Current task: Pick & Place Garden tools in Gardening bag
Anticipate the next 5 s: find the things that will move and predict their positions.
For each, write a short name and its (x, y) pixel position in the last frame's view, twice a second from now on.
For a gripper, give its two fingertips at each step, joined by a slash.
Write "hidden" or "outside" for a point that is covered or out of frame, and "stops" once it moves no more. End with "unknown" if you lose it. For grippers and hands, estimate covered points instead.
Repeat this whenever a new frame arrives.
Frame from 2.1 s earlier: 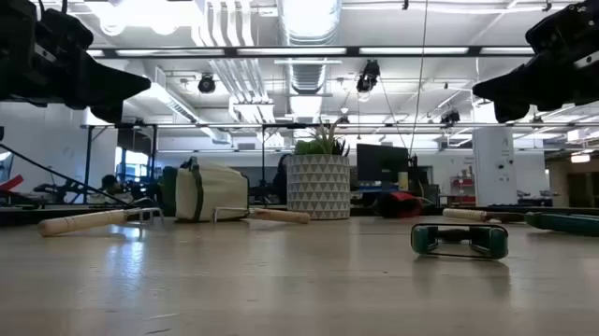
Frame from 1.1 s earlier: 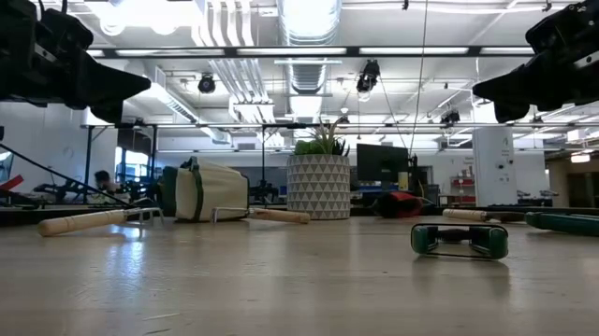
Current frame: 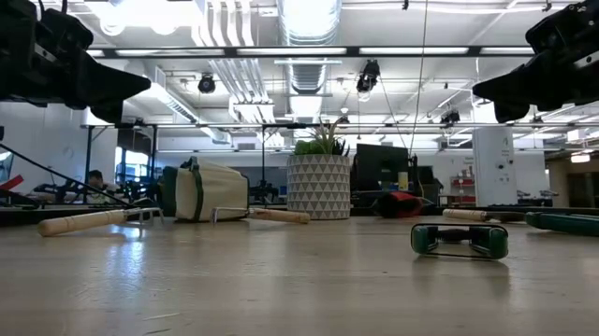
beige and green gardening bag: (205, 191) (205, 191) (205, 191) (205, 191) (205, 191) (205, 191) (205, 191) (205, 191) (206, 191) (210, 186) (214, 162)
robot's left gripper: (152, 104)/(151, 103) (151, 92)/(150, 91) (158, 137)/(159, 124) (155, 152)/(166, 130) (149, 177)/(164, 158) (141, 194)/(158, 177) (149, 191)/(165, 173) (158, 191)/(173, 174) (167, 185)/(172, 180) (186, 162)/(186, 162) (210, 129)/(210, 129)

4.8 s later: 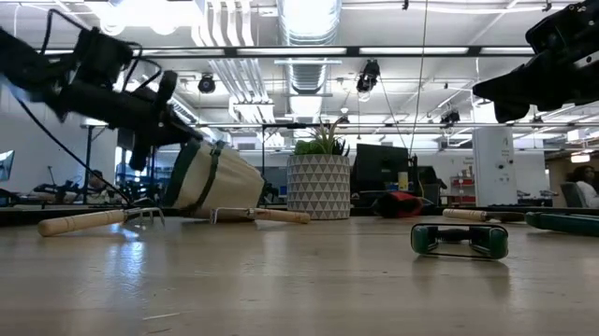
beige and green gardening bag: (212, 180) (218, 135) (223, 89) (238, 97) (261, 141) (271, 154) (280, 158) (288, 161) (295, 157) (302, 150) (306, 150)
robot's left gripper: (203, 140)/(203, 140) (210, 87)/(210, 87) (232, 28)/(232, 28) (270, 20)/(270, 20) (283, 73)/(283, 73) (282, 86)/(282, 86) (282, 90)/(282, 90) (285, 121)/(285, 121) (298, 92)/(298, 92) (313, 76)/(313, 76) (313, 80)/(310, 77)

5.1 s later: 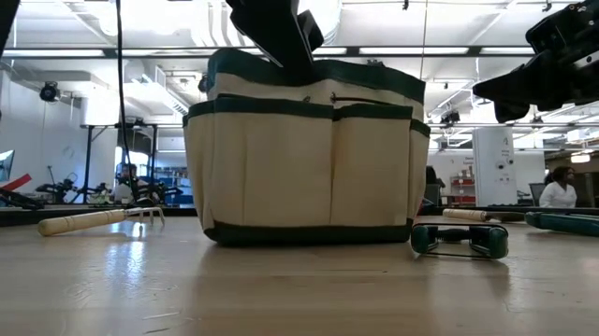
robot's left gripper: (312, 81)/(309, 77) (310, 84)/(298, 67) (305, 63)/(292, 46) (294, 81)/(286, 67) (292, 87)/(284, 71) (283, 104)/(274, 88) (288, 107)/(279, 87) (289, 127)/(280, 107) (286, 121)/(285, 120) (285, 105)/(285, 104) (287, 80)/(287, 80)

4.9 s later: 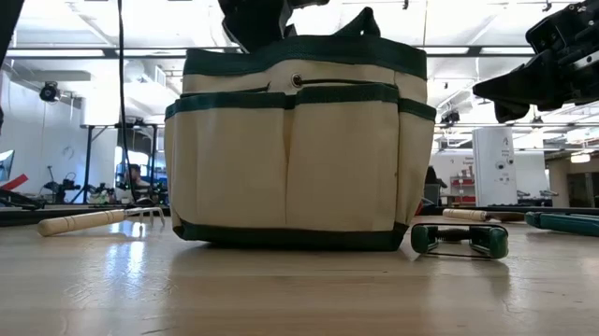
robot's left gripper: (287, 83)/(287, 83) (291, 61)/(291, 61) (294, 59)/(293, 59) (293, 59)/(293, 59) (293, 59)/(293, 59) (289, 62)/(289, 62) (289, 61)/(289, 61) (289, 62)/(289, 61) (283, 52)/(283, 52) (284, 45)/(284, 45) (283, 40)/(282, 40)
robot's right gripper: (474, 91)/(474, 91) (474, 91)/(474, 91) (474, 89)/(474, 89) outside outside outside outside outside outside (313, 5)/(327, 17) (303, 8)/(318, 18)

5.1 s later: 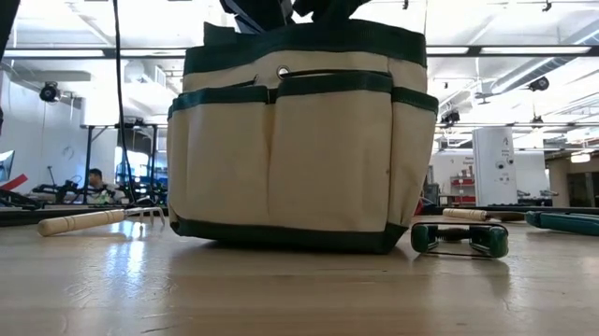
beige and green gardening bag: (300, 138) (301, 136) (301, 133) (301, 130) (300, 128) (299, 126) (293, 123) (286, 120) (273, 117) stops
green pruning shears: (459, 240) (459, 240) (460, 240) (460, 240) (467, 240) (475, 240) (482, 240) (487, 240) stops
robot's left gripper: (283, 40)/(282, 40) (282, 39)/(282, 38) (282, 16)/(282, 16) (285, 13)/(283, 8) (263, 49)/outside (256, 21)/outside (266, 27)/outside (265, 32)/outside (267, 40)/(257, 3) outside (258, 6)/outside
robot's right gripper: (302, 11)/(317, 20) (301, 37)/(312, 40) (306, 42)/(312, 43) (309, 42)/(309, 42) (312, 49)/(312, 49) (317, 41)/(317, 41) (326, 4)/(326, 4) (325, 0)/(325, 0) outside outside outside

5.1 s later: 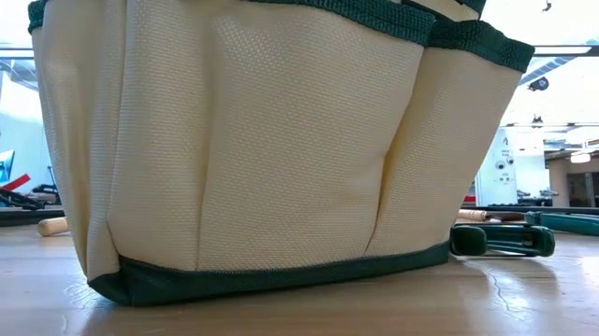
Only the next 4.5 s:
beige and green gardening bag: (270, 118) (270, 118) (270, 118) (273, 119) (286, 121) (286, 121) (300, 107) (305, 84) (296, 56) (280, 77)
robot's left gripper: (267, 30)/outside (262, 30)/outside (254, 65)/(242, 14) (261, 101)/(250, 63) (286, 54)/(285, 53) (285, 65)/(285, 65) (287, 74)/(287, 74) (286, 76)/(286, 76) (285, 77)/(285, 77) (285, 81)/(285, 81)

